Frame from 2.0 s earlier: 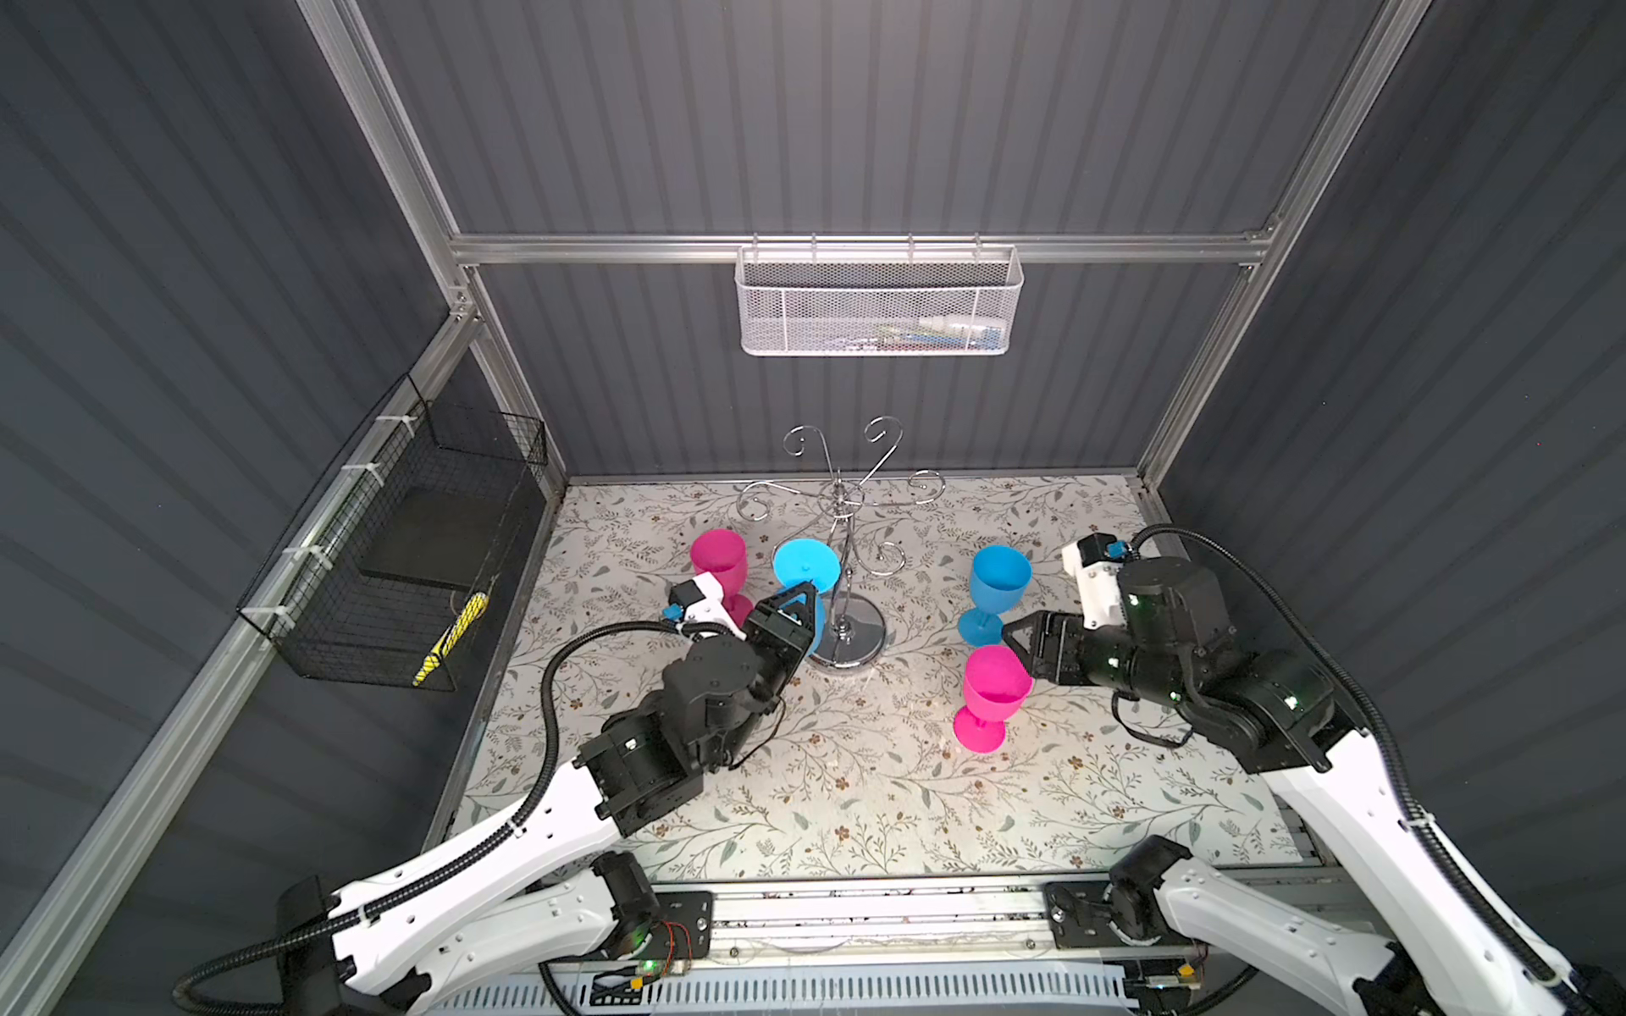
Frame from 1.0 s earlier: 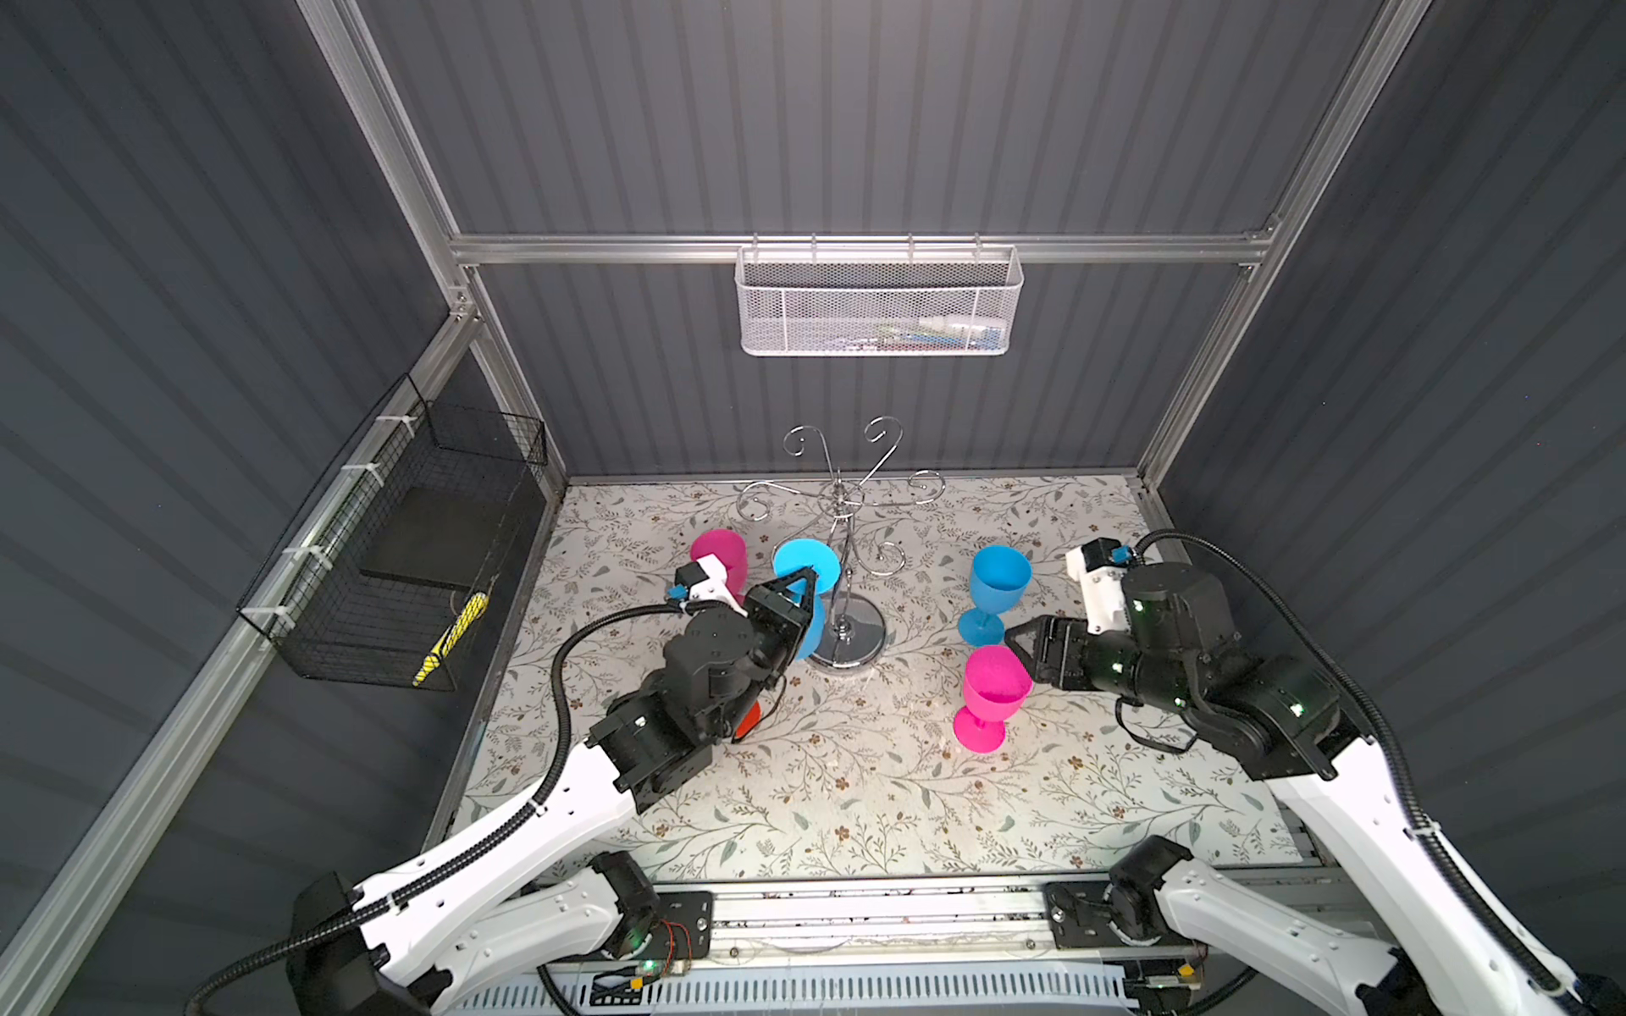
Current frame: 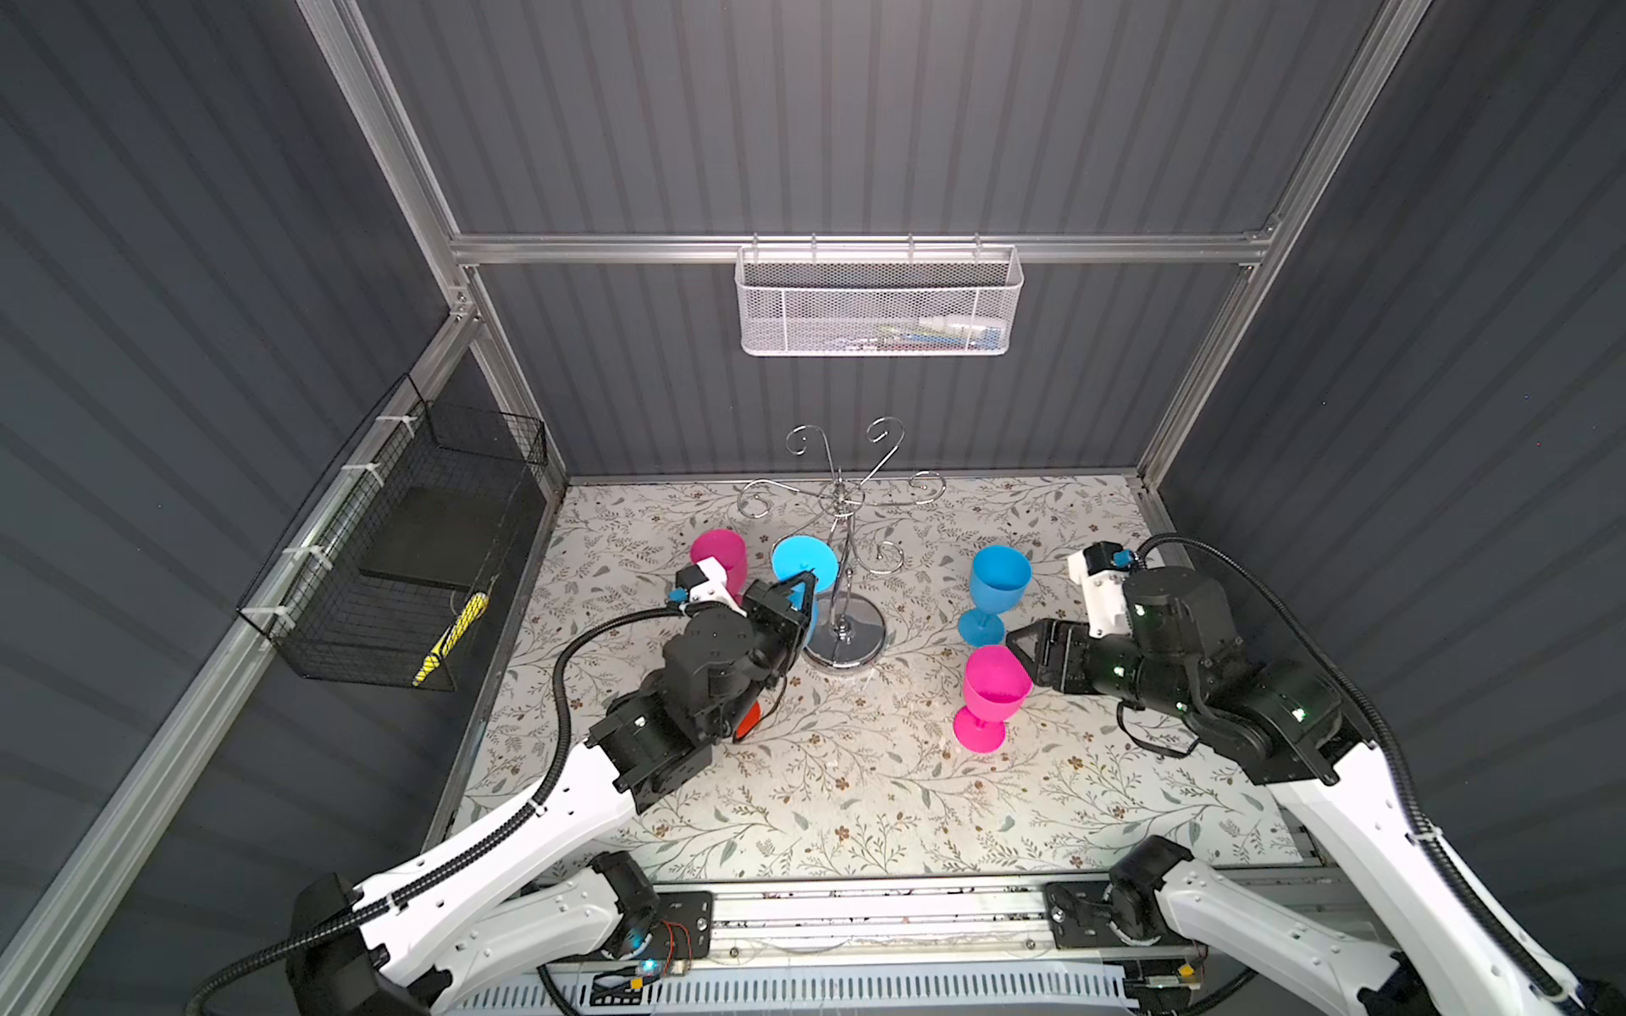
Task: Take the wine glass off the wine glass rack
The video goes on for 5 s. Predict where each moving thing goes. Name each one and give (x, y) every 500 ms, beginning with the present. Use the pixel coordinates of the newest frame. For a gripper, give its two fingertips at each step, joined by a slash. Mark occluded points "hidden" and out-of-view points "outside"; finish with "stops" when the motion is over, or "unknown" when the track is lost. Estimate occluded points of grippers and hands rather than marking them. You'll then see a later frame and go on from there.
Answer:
blue plastic wine glass: (803, 589) (796, 582) (780, 572) (785, 555) (788, 542) (781, 528) (765, 521) (758, 518) (766, 519) (790, 531) (795, 537)
robot's left gripper: (811, 577)/(811, 576) (798, 570)/(799, 569) (775, 561)/(776, 560) (790, 534)/(790, 533) (793, 525)/(793, 524) (789, 510)/(789, 508) (766, 506)/(766, 505) (762, 501)/(762, 500) (768, 501)/(769, 499) (795, 508)/(795, 506) (796, 512)/(796, 511)

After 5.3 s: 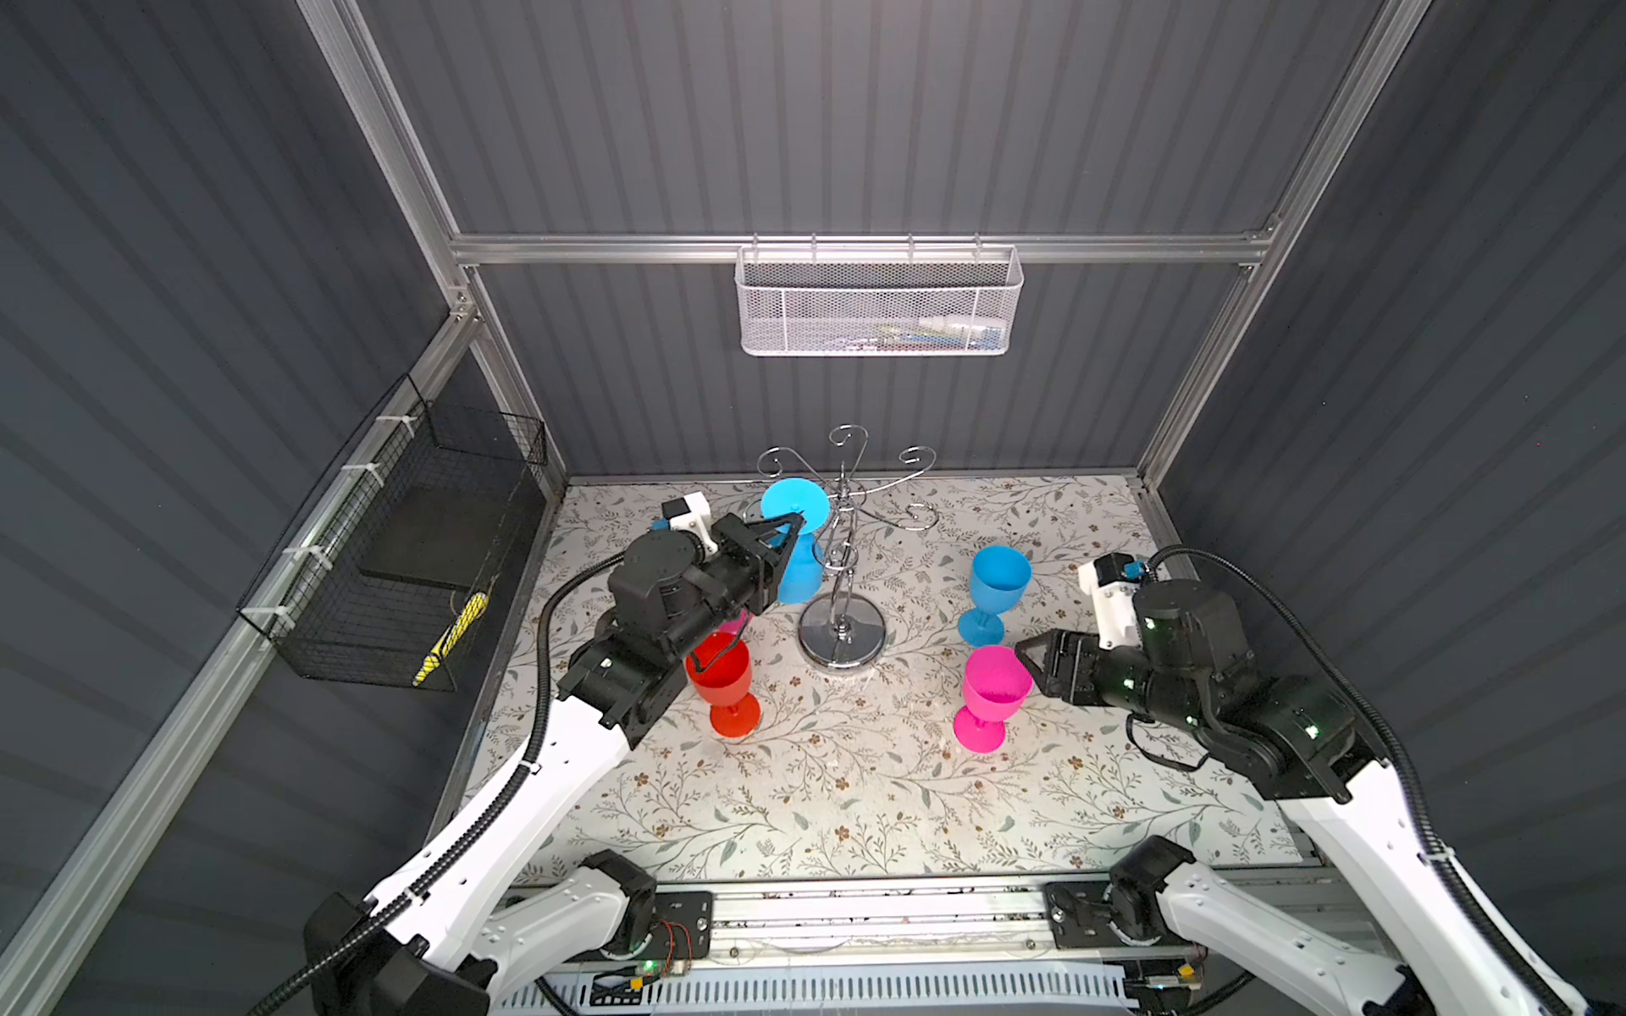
blue plastic wine glass: (798, 541) (788, 561) (728, 465) (704, 389) (818, 394) (864, 415) (909, 436) (963, 460) (1008, 488) (989, 530) (970, 572)
robot's left gripper: (797, 518)/(797, 517) (788, 537)/(788, 536) (730, 523)/(731, 522) (768, 441)/(770, 442) (845, 501)/(846, 503) (910, 538)/(910, 540) (929, 548)/(930, 550) (878, 499)/(930, 568) (822, 514)/(890, 540) (850, 549)/(880, 532) (884, 569)/(898, 559)
robot's right gripper: (1012, 643)/(1050, 646) (1010, 638)/(1047, 641) (996, 606)/(1029, 607) (987, 537)/(1008, 530) (943, 467)/(952, 458) (921, 494)/(929, 493) (923, 512)/(924, 512) (934, 511)/(936, 510) (1010, 542)/(1015, 537) (1004, 595)/(1008, 588) (998, 603)/(1001, 597)

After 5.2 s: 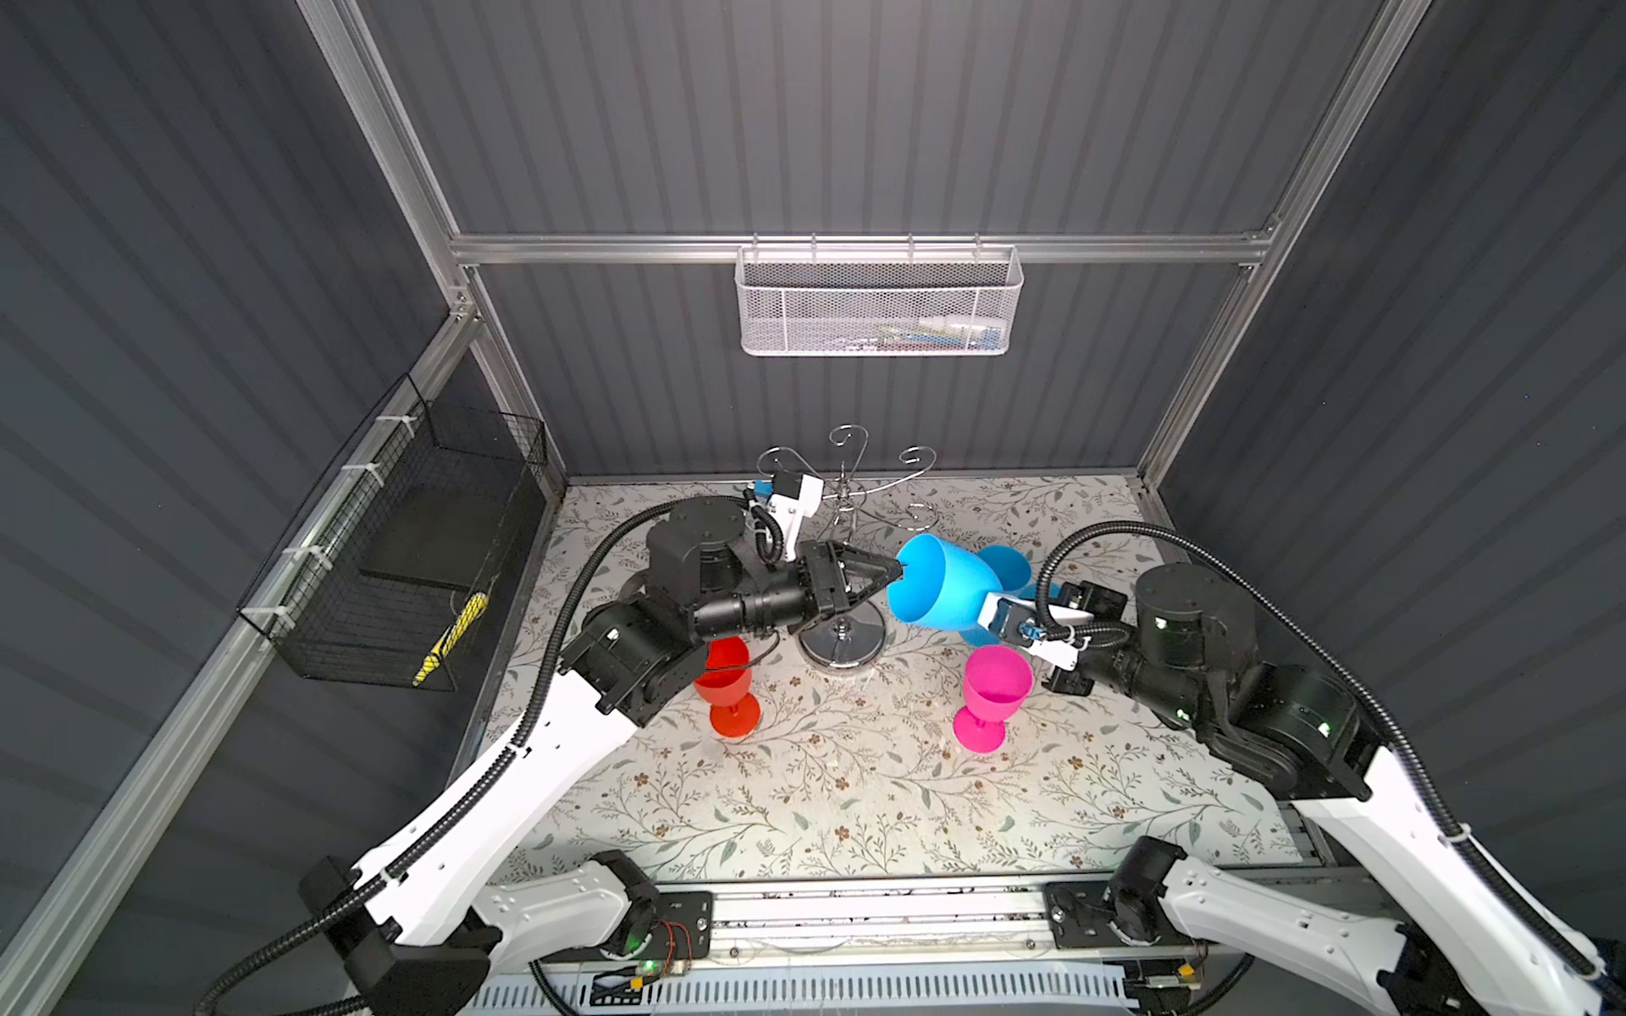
blue plastic wine glass: (963, 589) (958, 594) (958, 597) (945, 612) (869, 627) (829, 682) (830, 712) (823, 730) (821, 747) stops
robot's left gripper: (887, 576)/(899, 568) (892, 585)/(895, 583) (895, 592)/(895, 592) (882, 607)/(882, 607) (802, 615)/(802, 615) (784, 664)/(785, 664) (793, 688)/(794, 688) (791, 703)/(792, 703) (792, 717)/(793, 718) (795, 723)/(796, 724) (782, 719)/(809, 726)
robot's right gripper: (998, 604)/(1000, 597) (993, 606)/(995, 600) (993, 614)/(998, 598) (996, 631)/(1040, 549) (1023, 620)/(1088, 539) stops

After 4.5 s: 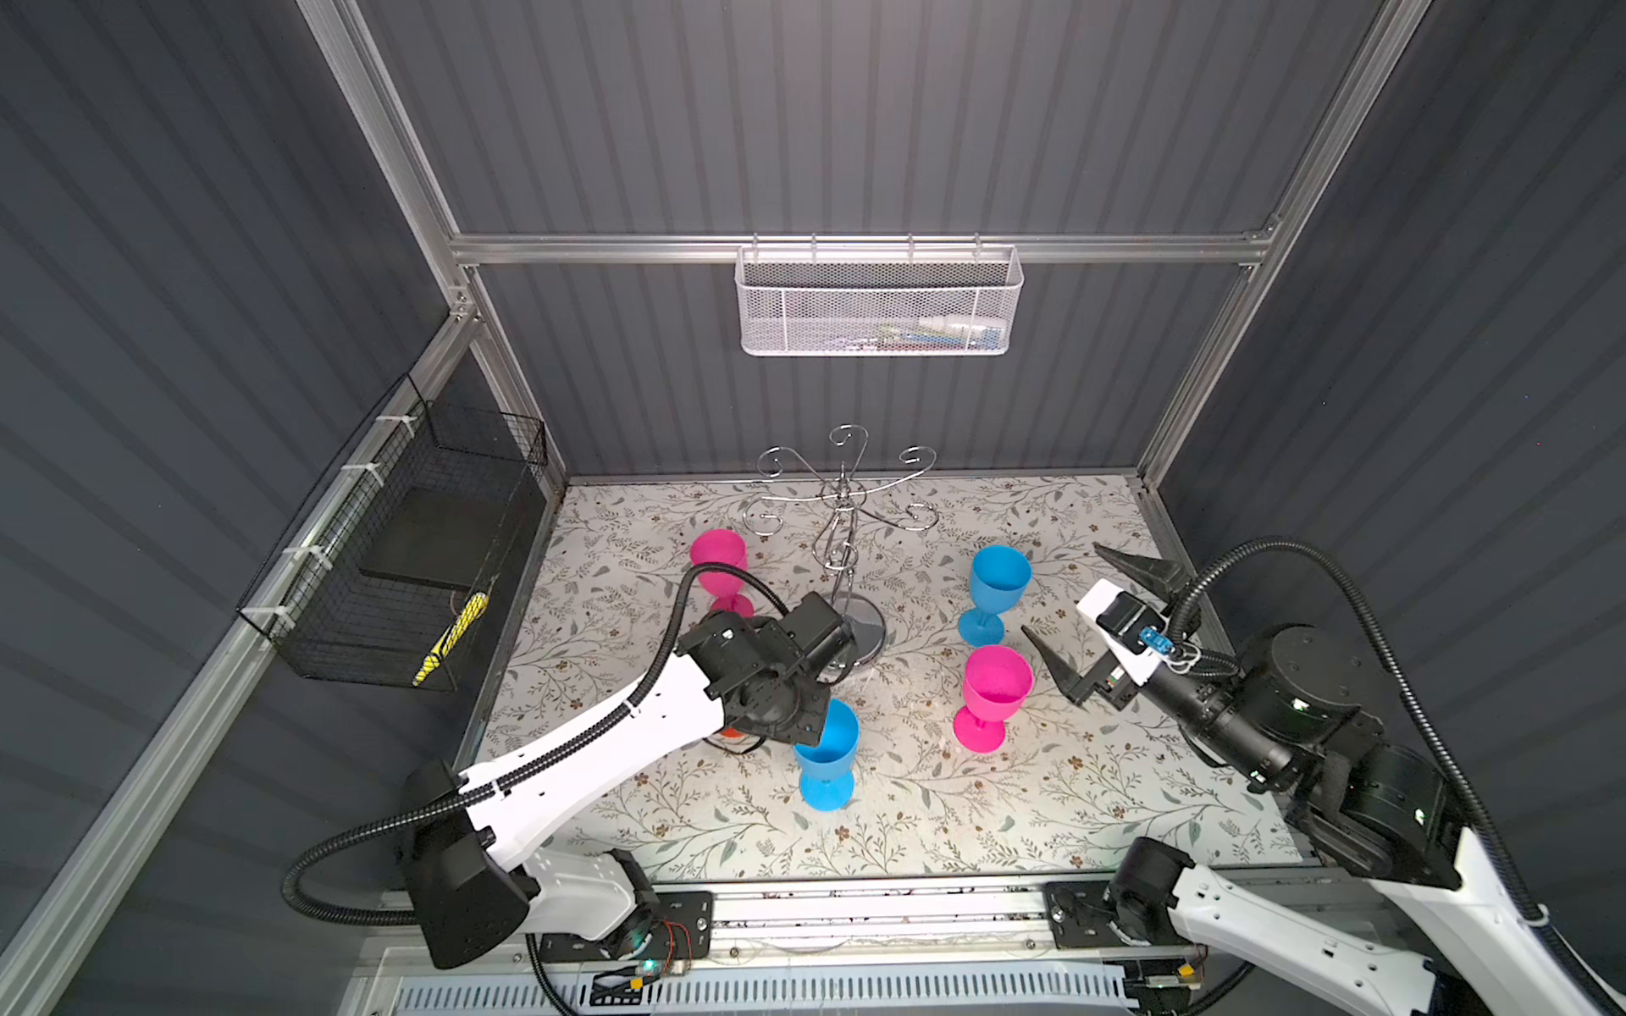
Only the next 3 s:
robot's left gripper: (795, 723)/(796, 724) (782, 719)/(809, 726) (753, 668)/(810, 677) (631, 578)/(718, 576) (554, 633)/(623, 612) (586, 647)/(646, 628) (628, 620)/(686, 614)
robot's right gripper: (1021, 623)/(1088, 549) (1016, 623)/(1083, 549) (1015, 620)/(1082, 547) (1016, 552)/(1096, 503) (1113, 558)/(1190, 565) (1077, 597)/(1137, 609) (1071, 596)/(1130, 605)

